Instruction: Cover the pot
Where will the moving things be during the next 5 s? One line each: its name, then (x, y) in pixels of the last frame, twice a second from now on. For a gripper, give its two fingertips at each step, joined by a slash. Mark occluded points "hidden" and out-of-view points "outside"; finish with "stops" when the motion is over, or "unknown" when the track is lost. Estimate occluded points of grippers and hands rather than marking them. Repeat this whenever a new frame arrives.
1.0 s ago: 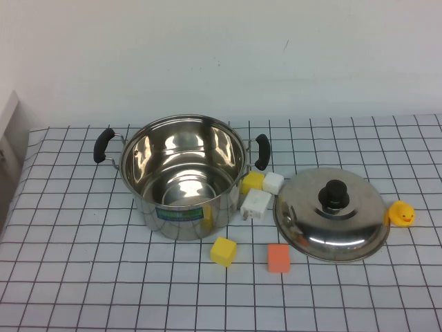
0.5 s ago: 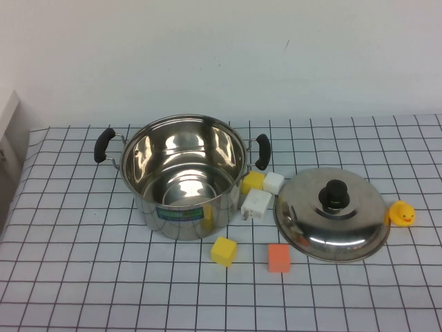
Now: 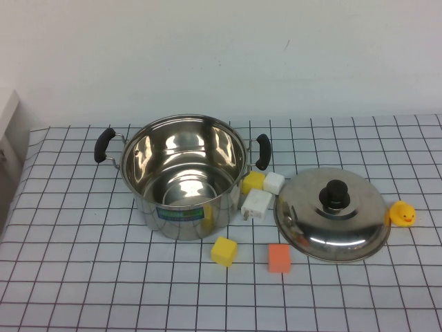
steel lid with black knob: (332, 214) (332, 214) (332, 214) (332, 214) (332, 214) (332, 214) (334, 213) (349, 174) (376, 120) (246, 109) (183, 145)
small white cube: (274, 183) (274, 183) (274, 183) (274, 183) (274, 183) (274, 183) (274, 183) (277, 171) stops
robot's right gripper: outside outside outside (361, 133)/(397, 124) (324, 160)/(354, 153) (325, 179)/(353, 176) (329, 195)/(349, 192) (336, 155)/(355, 150) (366, 95)/(390, 84) (231, 81)/(252, 70) (169, 120)/(187, 110)

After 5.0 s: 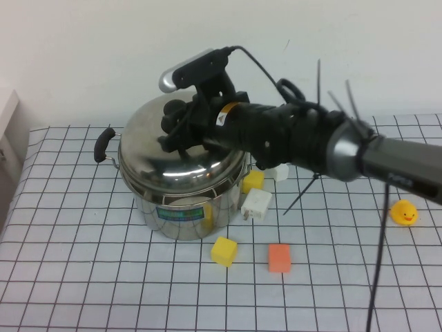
steel lid with black knob: (183, 145) (183, 151) (184, 154) (185, 156) stops
robot's right gripper: (169, 120)/(187, 110) (167, 129)/(185, 119) (169, 135)/(186, 126) (171, 134)/(189, 126) (171, 137)/(189, 129) (166, 129)/(191, 118) (243, 97)/(244, 96) (393, 192)/(393, 192) (422, 244)/(422, 244) outside outside

